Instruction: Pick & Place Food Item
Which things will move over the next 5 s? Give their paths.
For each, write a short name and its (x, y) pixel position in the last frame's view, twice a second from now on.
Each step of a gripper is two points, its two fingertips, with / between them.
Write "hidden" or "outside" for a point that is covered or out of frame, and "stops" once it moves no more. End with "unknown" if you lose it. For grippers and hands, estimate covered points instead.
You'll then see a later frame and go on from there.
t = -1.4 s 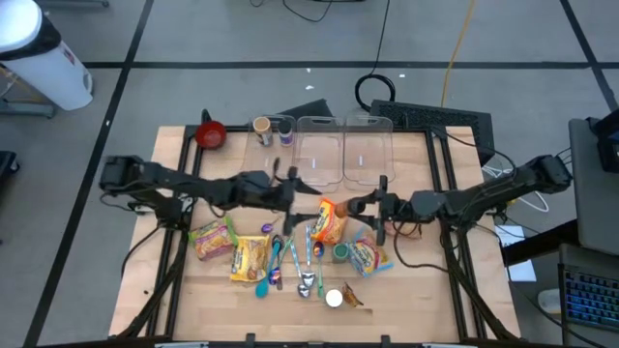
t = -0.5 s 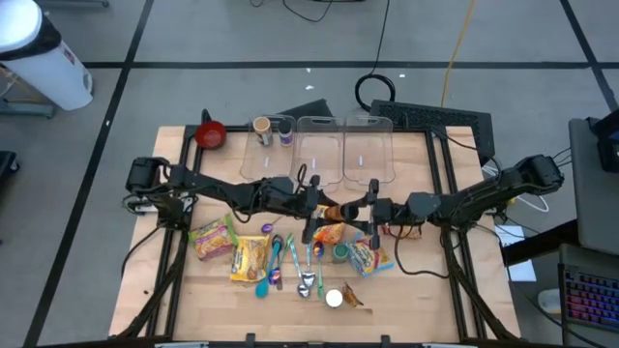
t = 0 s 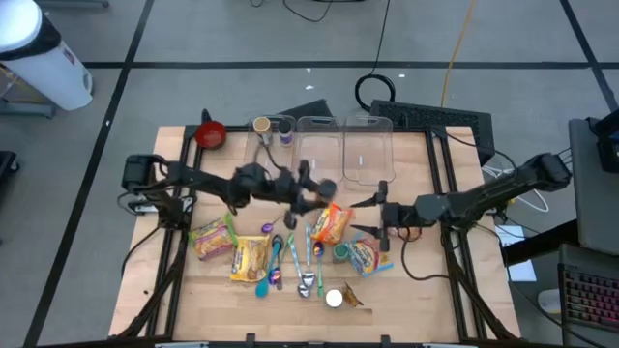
brown spice bottle with black cap: (325, 192) (326, 197) (326, 202) (327, 206) (327, 208) (322, 209) (317, 212) (316, 212) (298, 189) (266, 153) (264, 139)
robot's left gripper: (330, 193)/(327, 204) (324, 195)/(322, 206) (328, 196)/(326, 208) (332, 204)/(330, 216) (319, 199)/(319, 218) (313, 191)/(313, 215) (319, 198)/(319, 220) (321, 202)/(320, 218) (302, 180)/(304, 196) (262, 140)/(270, 151) (261, 130)/(270, 136)
robot's right gripper: (351, 224)/(351, 206) (336, 207)/(338, 188) (318, 211)/(319, 189) (317, 212)/(317, 201) (323, 211)/(323, 200) (312, 220)/(312, 210) (310, 219)/(310, 209) (310, 218)/(310, 209) (319, 219)/(319, 200) (344, 208)/(344, 187) (346, 204)/(346, 184)

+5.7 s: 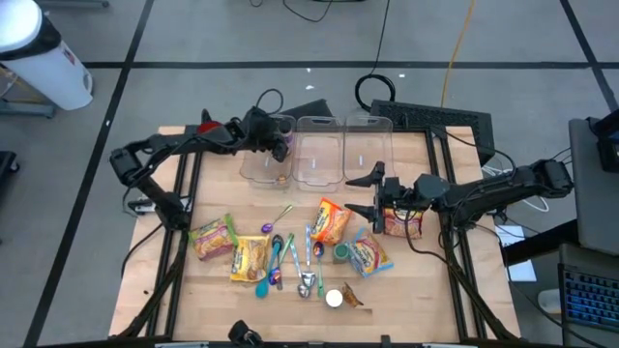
spice bottle with green cap: (340, 253) (340, 253) (340, 253) (340, 253) (340, 253) (340, 253) (338, 252) (337, 251) (337, 250) (336, 250) (330, 238)
robot's left gripper: (277, 139)/(286, 145) (280, 137)/(292, 147) (280, 137)/(291, 151) (260, 147)/(263, 169) (256, 147)/(259, 170) (258, 149)/(261, 171) (260, 149)/(263, 171) (260, 149)/(263, 171) (260, 149)/(263, 171) (260, 150)/(263, 171) (277, 169)/(275, 188)
robot's right gripper: (346, 203)/(346, 183) (346, 204)/(346, 183) (345, 206)/(346, 186) (348, 240)/(344, 220) (352, 256)/(351, 236) (348, 259)/(347, 240) (338, 261)/(338, 243) (333, 262)/(332, 244) (332, 260)/(332, 244) (331, 258)/(330, 246) (328, 246)/(328, 232)

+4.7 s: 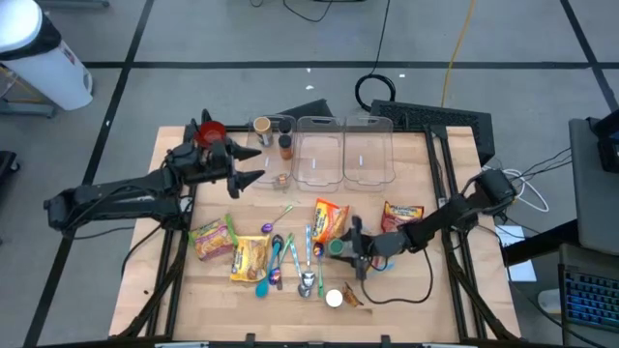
spice bottle with green cap: (337, 248) (326, 231) (323, 229) (322, 228) (322, 228) (322, 228) (320, 225) (313, 205) (290, 168) (267, 145) (260, 142)
robot's left gripper: (262, 152)/(265, 171) (289, 174)/(289, 196) (318, 204)/(315, 229) (324, 210)/(321, 236) (328, 211)/(325, 236) (328, 218)/(326, 233) (327, 218)/(325, 233) (314, 199)/(313, 215) (289, 161)/(293, 176) (256, 131)/(264, 141) (252, 134)/(261, 142)
robot's right gripper: (330, 256)/(330, 243) (321, 241)/(322, 228) (319, 237)/(319, 224) (319, 237)/(319, 224) (319, 237)/(320, 224) (319, 237)/(320, 224) (318, 238)/(319, 223) (330, 233)/(331, 213) (349, 229)/(348, 210) (348, 224)/(349, 205) (348, 223)/(349, 205)

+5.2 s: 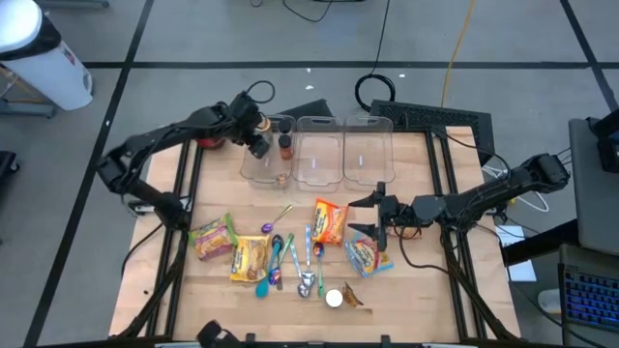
small brown seasoning packet: (352, 296) (352, 296) (352, 296) (352, 296) (352, 296) (352, 296) (352, 296) (352, 296) (351, 295) (349, 288) (347, 275)
robot's left gripper: (252, 137)/(261, 144) (257, 139)/(266, 146) (256, 138)/(268, 147) (254, 124)/(265, 136) (262, 156)/(266, 175) (258, 167)/(260, 187) (263, 168)/(265, 187) stops
robot's right gripper: (348, 223)/(349, 205) (348, 224)/(349, 205) (348, 223)/(349, 205) (348, 224)/(349, 205) (350, 230)/(350, 211) (351, 254)/(345, 238) (365, 299)/(359, 279) (363, 306)/(360, 287) (359, 304)/(356, 287) (357, 297)/(356, 292) (357, 280)/(357, 280)

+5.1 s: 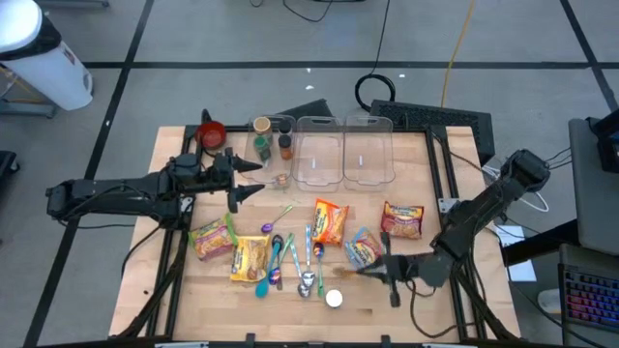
small brown seasoning packet: (346, 273) (329, 229) (322, 219) (321, 219) (321, 218) (312, 203) (298, 178) (283, 153) (278, 148) (273, 143) (271, 142)
robot's left gripper: (263, 166)/(265, 185) (285, 170)/(285, 190) (312, 195)/(310, 213) (318, 198)/(317, 216) (319, 205)/(317, 219) (320, 208)/(319, 214) (313, 196)/(313, 197) (280, 149)/(280, 149) (262, 137)/(262, 137) stops
robot's right gripper: (357, 271)/(357, 271) (338, 224)/(338, 224) (331, 215)/(331, 215) (331, 215)/(331, 215) (330, 214)/(330, 214) (330, 214)/(330, 214) (332, 216)/(332, 207) stops

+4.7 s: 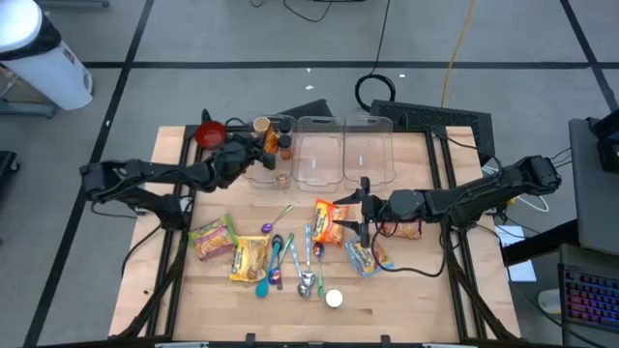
robot's left gripper: (266, 136)/(266, 137) (267, 139)/(267, 139) (269, 140)/(269, 140) (269, 143)/(269, 143) (270, 141)/(272, 142) (269, 140)/(280, 146) (276, 143)/(283, 155) (268, 154)/(272, 171) stops
robot's right gripper: (333, 220)/(333, 203) (333, 220)/(333, 203) (333, 219)/(333, 203) (333, 219)/(333, 203) (333, 220)/(333, 203) (333, 220)/(333, 203) (334, 225)/(334, 209) (328, 251)/(323, 234) (332, 285)/(325, 262) (354, 300)/(347, 279) (346, 298)/(339, 279)

